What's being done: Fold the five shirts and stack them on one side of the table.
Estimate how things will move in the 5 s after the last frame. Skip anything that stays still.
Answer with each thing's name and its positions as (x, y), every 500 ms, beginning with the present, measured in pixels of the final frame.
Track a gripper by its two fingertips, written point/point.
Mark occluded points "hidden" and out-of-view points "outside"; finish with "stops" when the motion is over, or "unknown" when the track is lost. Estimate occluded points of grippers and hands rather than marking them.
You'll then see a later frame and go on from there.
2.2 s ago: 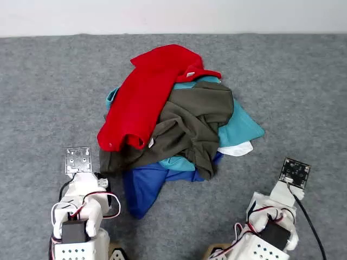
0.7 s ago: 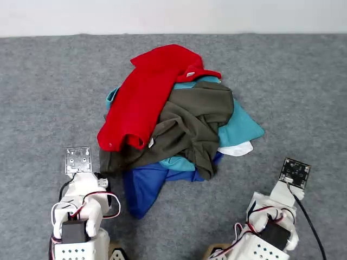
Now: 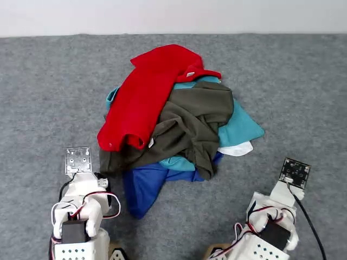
red shirt: (151, 93) (151, 93) (151, 93) (151, 92) (151, 89) (151, 86) (89, 88) (34, 113) (20, 138) (21, 141) (21, 141)
dark olive shirt: (175, 129) (175, 129) (175, 129) (173, 128) (168, 122) (162, 116) (75, 109) (24, 129) (36, 155) (47, 160) (47, 160)
left gripper: (90, 179)/(97, 178) (88, 172)/(94, 170) (84, 144)/(94, 145) (107, 129)/(126, 138) (113, 112)/(126, 118) (120, 95)/(127, 98) outside outside outside (73, 117)/(95, 122) (149, 139)/(165, 148)

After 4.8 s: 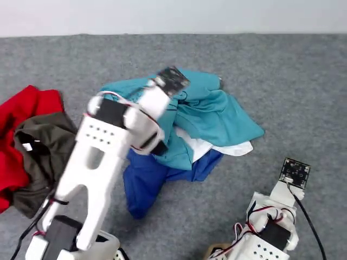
teal shirt: (179, 112) (179, 111) (156, 114) (100, 122) (43, 131) (25, 138) stops
white shirt: (185, 115) (185, 115) (185, 115) (185, 114) (185, 114) (185, 114) (185, 114) (185, 114) (189, 113) (186, 111) (173, 111)
royal blue shirt: (162, 160) (162, 160) (162, 159) (160, 157) (159, 154) (158, 153) (158, 153) (158, 153) (159, 151) (152, 149) (133, 149)
left gripper: (144, 138)/(164, 149) (157, 140)/(167, 146) (165, 142)/(169, 145) outside outside outside (11, 130)/(37, 130) (110, 130)/(131, 139) (153, 122)/(162, 127) (151, 113)/(156, 116) (129, 113)/(137, 117)

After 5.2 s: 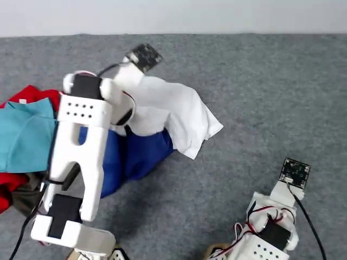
white shirt: (168, 111) (173, 115) (173, 114) (169, 114) (125, 117) (26, 123) (25, 127) stops
left gripper: (120, 113)/(129, 117) (139, 125)/(152, 133) (137, 121)/(147, 128) (127, 108)/(131, 111) (114, 99)/(118, 102) outside outside outside (48, 114)/(73, 116) (50, 124)/(72, 127) (31, 132)/(53, 132)
right gripper: (269, 199)/(274, 201) (269, 199)/(274, 201) (269, 199)/(274, 201) (269, 199)/(274, 201) (269, 199)/(274, 201) (269, 199)/(274, 201) (269, 199)/(274, 201) (269, 199)/(274, 201) (269, 199)/(274, 201) (263, 180)/(269, 181) (238, 148)/(243, 147)

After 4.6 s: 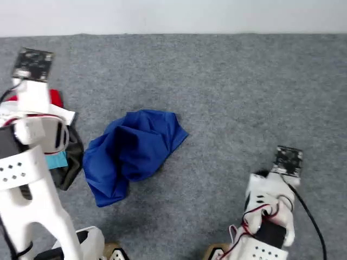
royal blue shirt: (131, 153) (131, 153) (131, 153) (131, 153) (131, 153) (131, 153) (132, 151) (138, 140) (155, 129) (163, 131) (163, 131)
left gripper: (48, 126)/(68, 129) (27, 133)/(49, 133) (31, 139)/(53, 138) (31, 139)/(53, 138) (31, 140)/(52, 139) (31, 140)/(52, 139) (35, 139)/(56, 138) (57, 134)/(79, 138) (102, 135)/(120, 145) (115, 133)/(133, 142) (129, 135)/(139, 140)
right gripper: (261, 172)/(267, 173) (232, 142)/(237, 140) (221, 138)/(232, 133) (195, 133)/(209, 127) (174, 130)/(188, 123) (172, 130)/(179, 126) (176, 120)/(180, 118) (190, 85)/(194, 83) (214, 64)/(218, 62) (225, 57)/(229, 55) (225, 57)/(229, 55)

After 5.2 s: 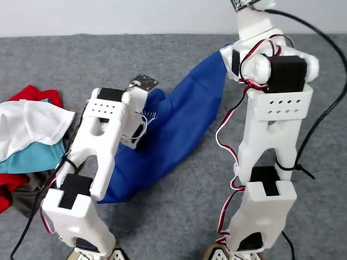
royal blue shirt: (163, 131) (165, 130) (165, 130) (160, 121) (156, 111) (149, 88) (120, 101) (143, 118) (163, 126) (172, 132) (173, 133)
left gripper: (134, 135)/(141, 139) (82, 93)/(97, 96) (116, 125)/(132, 133) (107, 116)/(118, 122) (97, 107)/(104, 111) (56, 75)/(62, 78) (44, 41)/(50, 43) (110, 35)/(115, 38) (139, 45)/(145, 47) (132, 47)/(147, 49) (145, 104)/(161, 113)
right gripper: (225, 57)/(229, 55) (234, 55)/(238, 53) (234, 55)/(238, 53) (234, 56)/(238, 54) (234, 57)/(238, 55) (232, 57)/(237, 54) (214, 64)/(219, 61) (223, 100)/(227, 97) (249, 117)/(254, 115) (268, 120)/(272, 119) (271, 120)/(275, 119)

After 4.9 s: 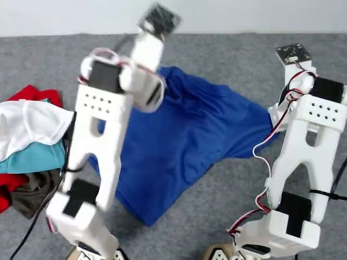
royal blue shirt: (173, 133) (173, 133) (173, 133) (173, 133) (173, 130) (168, 108) (163, 84) (182, 79) (185, 106) (188, 133) (190, 147)
left gripper: (142, 91)/(158, 100) (158, 169)/(169, 182) (151, 203)/(160, 217) (148, 214)/(152, 219) (150, 189)/(154, 193) (119, 117)/(124, 121) (84, 43)/(89, 46) (67, 28)/(72, 31) (79, 55)/(84, 58) (92, 82)/(97, 85) (99, 96)/(103, 100)
right gripper: (271, 120)/(275, 119) (271, 121)/(275, 120) (270, 122)/(274, 121) (271, 121)/(275, 120) (272, 121)/(276, 120) (277, 97)/(281, 95) (285, 66)/(290, 64) (324, 10)/(331, 8) (306, 29)/(312, 26) (288, 47)/(294, 44) (279, 57)/(284, 54)

